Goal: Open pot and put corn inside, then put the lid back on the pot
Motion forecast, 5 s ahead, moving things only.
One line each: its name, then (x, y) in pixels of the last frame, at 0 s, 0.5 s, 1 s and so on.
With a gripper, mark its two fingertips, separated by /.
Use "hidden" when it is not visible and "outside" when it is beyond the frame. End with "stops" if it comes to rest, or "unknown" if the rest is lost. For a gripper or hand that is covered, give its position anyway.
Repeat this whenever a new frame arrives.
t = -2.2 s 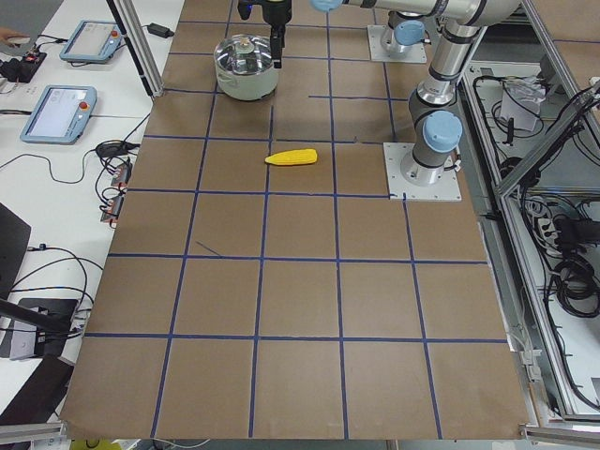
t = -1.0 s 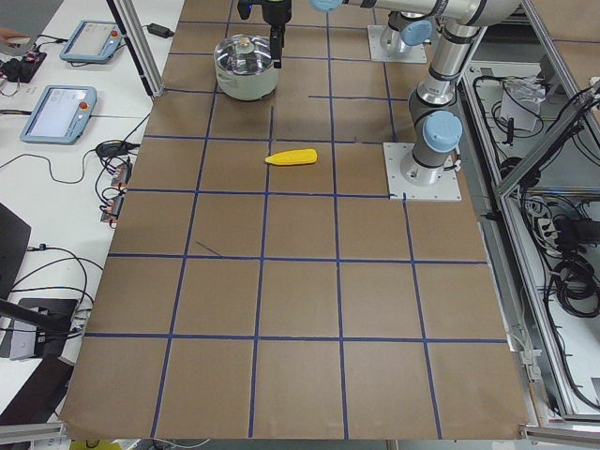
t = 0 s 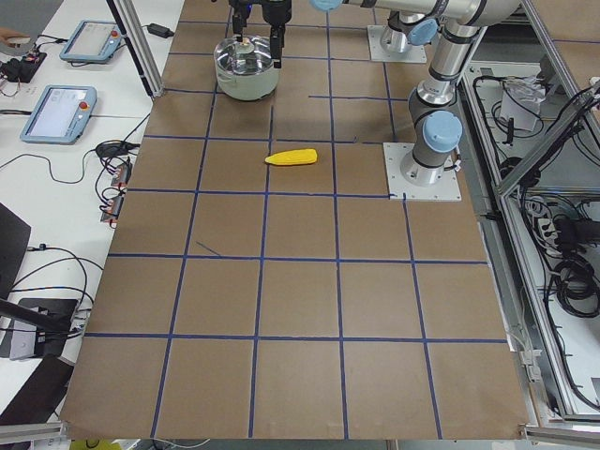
glass pot lid: (245, 53) (245, 53) (245, 53) (245, 53) (246, 44) (247, 33) hidden hidden hidden hidden hidden
robot's left gripper: (278, 68)/(281, 49) (278, 68)/(281, 49) (278, 69)/(281, 49) (278, 69)/(281, 49) (278, 69)/(281, 49) (281, 73)/(284, 54) (290, 108)/(292, 88) (296, 148)/(297, 129) (301, 171)/(300, 151) (298, 168)/(297, 149) (296, 166)/(296, 152)
robot's right gripper: (242, 43)/(246, 29) (243, 47)/(247, 34) (243, 49)/(247, 36) (244, 49)/(247, 40) (243, 47)/(246, 40) (245, 36)/(247, 28) (252, 5)/outside outside outside outside outside

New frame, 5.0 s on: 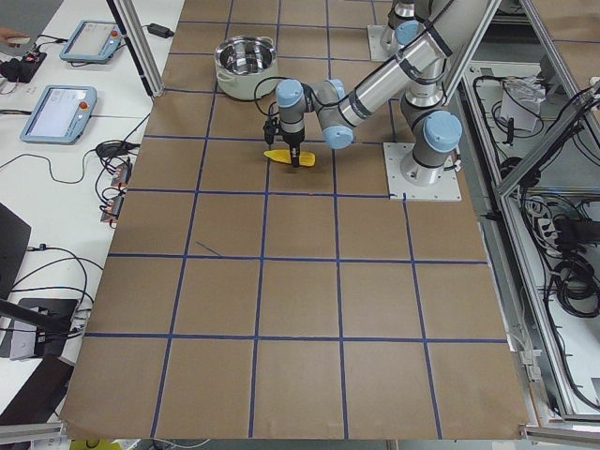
yellow corn cob: (291, 157) (278, 134) (265, 106) (252, 71) (247, 64) (243, 57) (245, 61) (250, 68) stops
robot's left gripper: (296, 166)/(296, 152) (288, 152)/(288, 143) (269, 108)/(270, 100) (258, 72)/(256, 64) (250, 54)/(245, 48) (248, 57)/(245, 53) (253, 64)/(247, 57) (254, 62)/(243, 48) (253, 67)/(245, 51) (263, 81)/(262, 64) (280, 72)/(283, 55)

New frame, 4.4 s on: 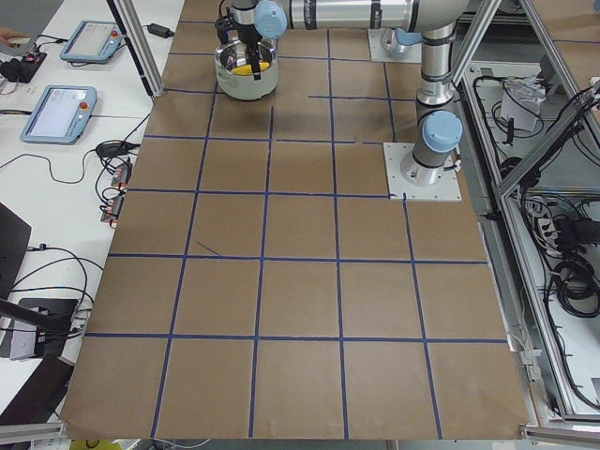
robot's left gripper: (257, 79)/(254, 62) (278, 75)/(280, 57) (283, 68)/(287, 50) (282, 70)/(283, 51) stops
robot's right gripper: outside outside (258, 5)/outside (248, 28)/(250, 20) (246, 39)/(247, 32) (244, 44)/(246, 36) stops

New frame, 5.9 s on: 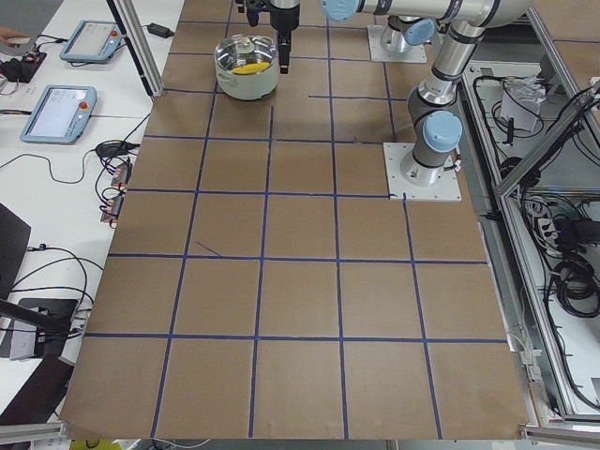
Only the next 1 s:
robot's right gripper: (242, 17)/(245, 6) outside outside

